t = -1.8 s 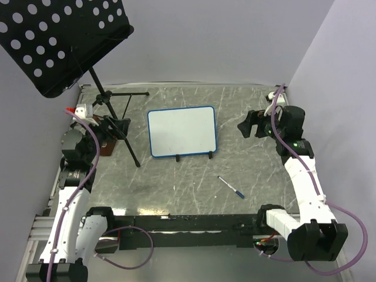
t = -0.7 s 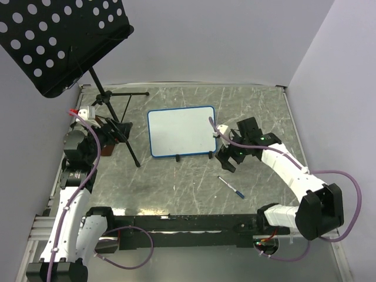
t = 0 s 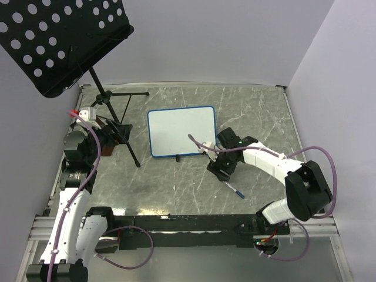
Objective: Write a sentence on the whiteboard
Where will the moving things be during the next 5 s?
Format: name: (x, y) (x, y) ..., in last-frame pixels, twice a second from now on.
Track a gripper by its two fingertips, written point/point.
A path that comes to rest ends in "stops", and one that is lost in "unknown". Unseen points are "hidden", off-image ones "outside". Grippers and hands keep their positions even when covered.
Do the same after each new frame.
white marker: (229, 186) (229, 186) (233, 181) (233, 170) (231, 159) (228, 152) (220, 156) (214, 160) (214, 160) (216, 157) (218, 154)
blue marker cap: (240, 194) (240, 194) (245, 188) (243, 179) (236, 172) (229, 166) (216, 168) (206, 172) (206, 171) (206, 168) (207, 165)
robot's left gripper: (113, 126)/(130, 125) (113, 126)/(130, 125) (115, 126)/(133, 126) (152, 132)/(163, 137) (211, 158)/(222, 162) (230, 155)/(231, 156) (216, 162)/(216, 162) (214, 167)/(214, 168) (214, 167)/(214, 168) (202, 155)/(212, 166) (195, 154)/(204, 165)
robot's right gripper: (220, 180)/(225, 168) (222, 183)/(225, 174) (224, 178)/(225, 176) (226, 166)/(226, 166) (225, 143)/(225, 143) (227, 140)/(227, 140) (224, 151)/(227, 144) (218, 159)/(219, 151) (216, 159)/(216, 156) (216, 155)/(217, 155) (220, 151)/(220, 150)

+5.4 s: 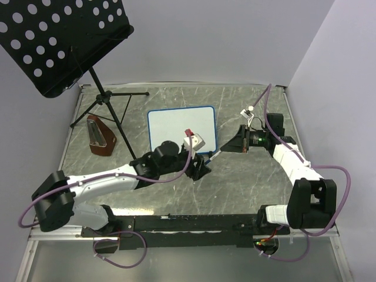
white marker: (219, 152) (219, 152) (220, 153) (220, 155) (219, 157) (215, 160) (213, 162) (211, 163) (210, 164) (208, 165) (206, 167)
blue marker cap: (207, 162) hidden hidden hidden hidden (187, 187) stops
robot's left gripper: (202, 159)/(211, 170) (208, 162)/(209, 163) (201, 171)/(201, 171) (188, 183)/(188, 184) (181, 179)/(187, 182) (181, 158)/(195, 168) (203, 161)/(210, 171) (208, 172)/(208, 173) (208, 170)/(208, 171) (208, 169)/(209, 170) (203, 172)/(203, 173)
robot's right gripper: (221, 148)/(221, 148) (220, 148)/(220, 148) (222, 148)/(222, 148) (224, 148)/(224, 148) (223, 151)/(223, 150) (218, 154)/(218, 154) (213, 158)/(214, 158) (213, 158)/(213, 158) (211, 161)/(211, 158) (210, 163)/(210, 161) (208, 169)/(206, 165)

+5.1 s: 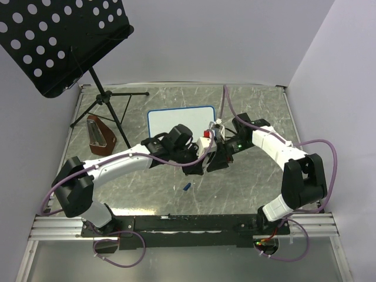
white marker: (206, 167) (205, 169) (204, 169) (203, 169) (205, 166) (207, 160) (210, 153) (214, 146) (213, 147) (212, 149) (211, 150)
robot's left gripper: (202, 172)/(202, 173) (198, 171)/(198, 171) (195, 174)/(195, 175) (196, 173)/(196, 174) (191, 158)/(195, 173) (153, 141)/(169, 151) (138, 133)/(153, 131) (139, 135)/(153, 132) (139, 131)/(152, 129) (145, 130)/(154, 130) (149, 130)/(155, 131)
robot's right gripper: (207, 170)/(206, 167) (205, 175)/(204, 171) (204, 173)/(203, 170) (203, 173)/(203, 173) (203, 171)/(203, 170) (212, 157)/(213, 156) (217, 142)/(218, 140) (216, 146)/(217, 145) (214, 150)/(215, 148) (213, 153)/(213, 151) (212, 153)/(213, 151)

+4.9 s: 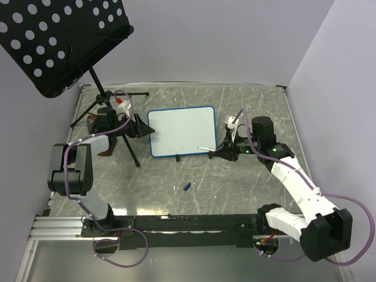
blue-framed whiteboard: (182, 132) (186, 132) (194, 132) (200, 132) (204, 131) (204, 130) (200, 130) (199, 128) (203, 126) stops
robot's left gripper: (147, 130)/(154, 131) (156, 132)/(158, 133) (167, 137)/(168, 137) (176, 139)/(177, 140) (178, 136)/(179, 136) (179, 134)/(180, 135) (174, 133)/(174, 133) (172, 132)/(173, 132) (177, 128)/(178, 128) (177, 128)/(179, 128) (175, 129)/(181, 130)

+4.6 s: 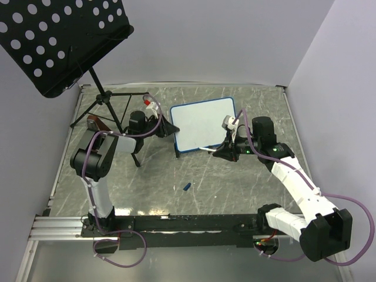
blue-framed whiteboard: (203, 125) (203, 125) (203, 125) (204, 125) (205, 121) (206, 113) (210, 122) (209, 139) (206, 143) (204, 146) (202, 149)
white marker: (213, 150) (213, 150) (213, 150) (213, 150) (214, 150) (215, 150) (216, 147) (219, 152) (219, 160) (218, 163) (217, 163)
wire easel with black feet: (191, 140) (191, 140) (191, 140) (191, 139) (192, 138) (193, 135) (192, 135) (190, 128) (190, 125) stops
robot's left gripper: (177, 129)/(179, 129) (175, 128)/(181, 129) (179, 121)/(183, 121) (182, 113)/(182, 113) (183, 109)/(183, 109) (185, 102)/(185, 102) (186, 106)/(186, 106) (184, 133)/(184, 133) (183, 140)/(183, 140) (180, 140)/(180, 140) (181, 144)/(181, 144)
robot's right gripper: (213, 153)/(214, 152) (213, 153)/(214, 152) (213, 153)/(214, 152) (213, 154)/(214, 152) (213, 153)/(214, 152) (214, 152)/(215, 151) (216, 149)/(217, 148) (222, 155)/(222, 154) (220, 165)/(221, 163) stops

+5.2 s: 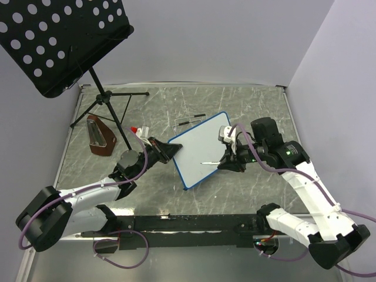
white marker: (216, 163) (214, 163) (211, 161) (209, 159) (207, 157) (206, 156) (203, 155) (199, 155) (198, 153) stops
robot's right gripper: (218, 166)/(218, 164) (216, 166)/(217, 164) (213, 164)/(213, 162) (211, 162)/(211, 160) (209, 159)/(209, 157) (208, 159)/(209, 157) (207, 158)/(207, 156) (200, 158)/(201, 156) stops

